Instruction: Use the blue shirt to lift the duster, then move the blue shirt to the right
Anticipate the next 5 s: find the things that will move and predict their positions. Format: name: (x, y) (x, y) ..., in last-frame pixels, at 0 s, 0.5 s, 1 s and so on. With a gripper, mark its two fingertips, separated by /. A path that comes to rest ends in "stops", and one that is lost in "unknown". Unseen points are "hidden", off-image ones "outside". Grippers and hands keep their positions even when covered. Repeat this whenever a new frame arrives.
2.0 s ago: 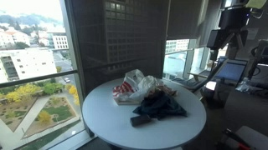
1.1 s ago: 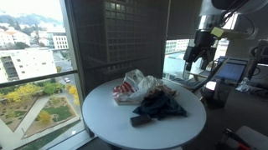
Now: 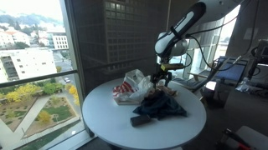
dark blue shirt: (160, 107) (160, 107) (160, 107) (160, 107) (160, 107) (160, 107) (160, 107) (162, 107) (161, 108) (157, 111) (154, 112)
gripper: (166, 87)/(155, 89) (164, 88)/(154, 90) (161, 98)/(150, 99) (155, 103)/(144, 105) (152, 106)/(141, 109) (150, 112)/(144, 114) (146, 112)/(146, 112) (149, 103)/(148, 104) (148, 105)/(147, 106) (140, 108)/(139, 109) (134, 109)/(133, 110)

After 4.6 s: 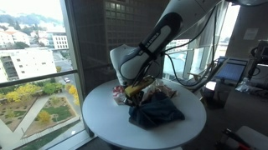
dark blue shirt: (156, 111) (153, 113) (151, 114) (150, 114) (149, 114) (150, 114) (151, 115) (151, 115) (151, 113) (153, 106) (155, 97)
gripper: (138, 109)/(138, 109) (132, 109)/(132, 110) (126, 112)/(125, 112) (130, 117)/(124, 121) (139, 112)/(128, 119) (140, 113)/(130, 120) (142, 118)/(133, 125) (142, 122)/(136, 127) (142, 121)/(136, 125) (146, 105)/(139, 108) (157, 84)/(148, 86)

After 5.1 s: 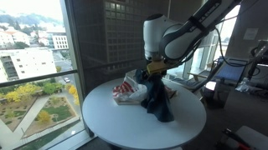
dark blue shirt: (156, 96) (166, 89) (176, 83) (173, 81) (158, 102) (149, 123) stops
gripper: (158, 81)/(149, 83) (174, 53)/(163, 55) (183, 41)/(172, 42) (176, 42)/(165, 44) (161, 24)/(149, 26) (146, 30)/(134, 33) (136, 70)/(128, 72) (140, 92)/(130, 96) (150, 97)/(138, 102) (159, 99)/(147, 102) (161, 110)/(150, 114)

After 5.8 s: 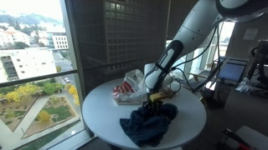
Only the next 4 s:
dark blue shirt: (149, 123) (149, 114) (151, 102) (159, 83) (174, 79) (184, 96) (187, 108) (185, 113) (184, 115)
gripper: (156, 115)/(153, 116) (153, 100)/(151, 100) (156, 78)/(154, 78) (165, 55)/(162, 55) (184, 49)/(181, 49) (192, 72)/(189, 71) (185, 89)/(183, 88) (178, 103)/(177, 103) (174, 106)/(169, 105)

